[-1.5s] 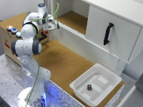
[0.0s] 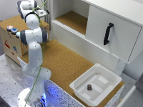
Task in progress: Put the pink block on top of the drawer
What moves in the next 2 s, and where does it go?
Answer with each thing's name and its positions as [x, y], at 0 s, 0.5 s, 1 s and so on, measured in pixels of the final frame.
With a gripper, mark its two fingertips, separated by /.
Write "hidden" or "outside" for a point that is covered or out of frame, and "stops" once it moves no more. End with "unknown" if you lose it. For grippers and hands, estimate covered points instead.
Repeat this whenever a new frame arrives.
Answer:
gripper: [36, 21]/[31, 22] [35, 19]/[27, 20] [34, 18]/[26, 20] stops

